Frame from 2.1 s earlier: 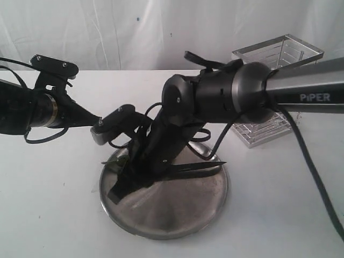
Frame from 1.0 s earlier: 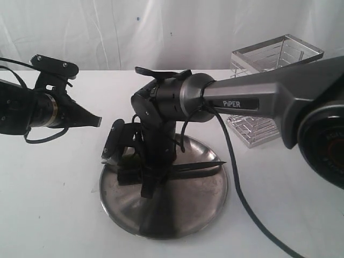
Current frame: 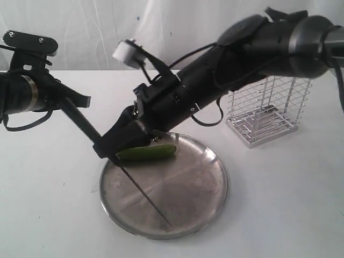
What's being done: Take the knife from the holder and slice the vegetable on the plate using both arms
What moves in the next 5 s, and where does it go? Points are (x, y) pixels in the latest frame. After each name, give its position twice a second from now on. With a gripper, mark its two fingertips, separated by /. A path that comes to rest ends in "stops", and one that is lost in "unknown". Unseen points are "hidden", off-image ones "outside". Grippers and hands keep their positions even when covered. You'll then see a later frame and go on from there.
black knife: (109, 154) (119, 150) (158, 148) (172, 141) (180, 159) (180, 173) (182, 178) (181, 174) (180, 175) (180, 175) (178, 171)
robot's left gripper: (62, 90)/(64, 91) (48, 92)/(50, 92) (49, 92)/(52, 92) (50, 91)/(52, 91) (52, 91)/(54, 91) (52, 91)/(55, 91) (53, 91)/(55, 91) (54, 92)/(56, 92) (60, 93)/(62, 93) stops
robot's right gripper: (94, 154)/(99, 150) (99, 145)/(103, 142) (161, 125)/(167, 133) (175, 129)/(179, 139) (182, 140)/(190, 148) (192, 163)/(195, 174) (194, 166)/(198, 177) (191, 163)/(198, 181) (179, 133)/(189, 154) (154, 101)/(172, 108) (229, 162)/(241, 149)

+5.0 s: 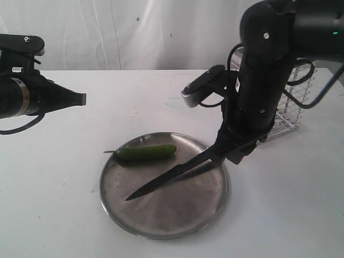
black knife: (178, 171) (178, 171) (178, 171) (178, 171) (176, 169) (177, 165) (167, 150) (105, 137) (132, 146) (161, 166) (180, 172)
robot's left gripper: (59, 93)/(61, 93) (62, 98)/(64, 98) (65, 99)/(67, 99) (65, 99)/(67, 99) (65, 99)/(67, 99) (65, 99)/(67, 99) (49, 83)/(52, 83) (39, 87)/(42, 87) (148, 87)/(149, 87) (130, 107)/(130, 106) (158, 105)/(159, 104)
robot's right gripper: (229, 162)/(241, 149) (213, 168)/(213, 139) (205, 168)/(199, 140) (202, 175)/(196, 152) (199, 173)/(195, 158) (201, 172)/(198, 162) (207, 170)/(209, 159) (81, 152)/(92, 160) (149, 140)/(153, 150) (159, 178)/(165, 187) (166, 175)/(171, 184)

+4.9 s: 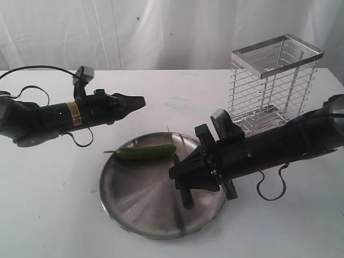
black knife: (179, 170) (182, 177) (183, 179) (184, 179) (181, 180) (177, 181) stops
robot's left gripper: (148, 103)/(149, 103) (166, 111)/(167, 110) (173, 117)/(174, 117) (173, 120)/(174, 120) (172, 122)/(173, 121) (172, 122)/(173, 122) (179, 126)/(180, 126) (174, 137)/(175, 137) (174, 138)/(175, 138) (177, 132)/(178, 132) (179, 133)/(180, 133)
robot's right gripper: (166, 175)/(171, 184) (171, 187)/(176, 195) (171, 186)/(176, 195) (172, 186)/(178, 195) (165, 194)/(171, 202) (163, 187)/(169, 196) (159, 186)/(164, 195) (160, 183)/(165, 193) (160, 185)/(166, 195) (161, 187)/(166, 197) (161, 188)/(166, 198)

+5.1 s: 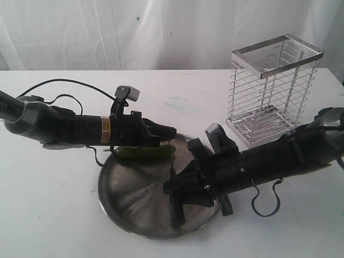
black knife: (174, 181) (176, 182) (173, 178) (174, 179) (175, 173) (177, 168) (186, 170) (179, 177) (174, 180) (180, 180) (181, 168)
green cucumber: (144, 152) (144, 152) (139, 148) (138, 146) (134, 155) (131, 164) (132, 163) (133, 159) (128, 150) (134, 163) (136, 168)
round metal plate: (162, 185) (161, 185) (154, 187) (153, 187) stops
robot's left gripper: (179, 134)/(180, 135) (177, 143)/(178, 143) (165, 148)/(166, 148) (168, 132)/(169, 132) (155, 84)/(156, 84) (143, 110)/(145, 109) (141, 118)/(144, 122) (138, 143)/(146, 171) (130, 146)/(135, 159) (133, 159)/(142, 169) (144, 132)/(158, 148)
robot's right gripper: (161, 188)/(166, 198) (163, 190)/(168, 199) (163, 187)/(168, 197) (164, 188)/(170, 198) (166, 179)/(171, 189) (164, 174)/(170, 183) (174, 185)/(182, 193) (170, 181)/(178, 189) (163, 187)/(170, 196) (167, 188)/(174, 196) (167, 174)/(174, 183)

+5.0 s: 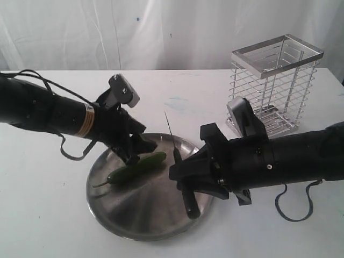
black knife: (181, 168) (171, 168) (172, 178) (170, 179) (170, 179) (168, 179) (167, 179) (169, 182) (171, 186) (177, 186) (194, 185)
green cucumber: (136, 168) (136, 167) (135, 167) (135, 165) (133, 165) (127, 168) (121, 171) stops
round metal plate: (151, 187) (151, 187) (151, 187) (151, 187) (150, 187) (145, 190) (140, 192) stops
robot's left gripper: (144, 132)/(158, 148) (148, 109)/(150, 110) (163, 129)/(164, 130) (169, 132)/(170, 133) (169, 139)/(170, 140) (158, 147)/(160, 148) (156, 148)/(157, 149) (158, 112)/(160, 112) (150, 102)/(151, 102) (144, 120)/(145, 120) (156, 138)/(157, 138)
robot's right gripper: (167, 174)/(174, 183) (160, 175)/(166, 186) (160, 185)/(166, 195) (159, 186)/(164, 197) (159, 186)/(164, 196) (159, 187)/(165, 197) (161, 187)/(167, 197) (162, 188)/(168, 196) (160, 198)/(167, 204) (172, 196)/(181, 197) (197, 209)/(206, 205)

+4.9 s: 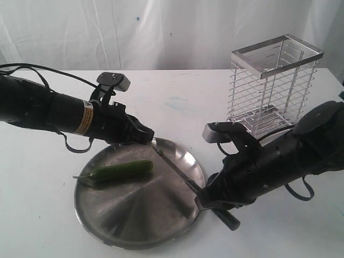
black knife: (193, 185) (195, 186) (198, 186) (213, 177) (176, 171) (174, 190) (165, 186) (156, 182) (154, 176) (156, 153) (167, 144)
robot's left gripper: (153, 135)/(154, 135) (179, 155)/(180, 156) (158, 150)/(159, 150) (154, 117)/(155, 117) (143, 93)/(144, 93) (144, 113)/(146, 113) (149, 117)/(151, 117) (156, 113)/(157, 114) (154, 116)/(155, 116) (164, 98)/(165, 98) (122, 32)/(123, 31)
robot's right gripper: (194, 207)/(203, 204) (194, 209)/(202, 204) (195, 195)/(204, 190) (214, 192)/(225, 190) (167, 171)/(176, 179) (166, 194)/(175, 202) (156, 198)/(166, 204) (151, 176)/(161, 183) (144, 185)/(154, 190) (150, 151)/(161, 149) (167, 154)/(176, 147)

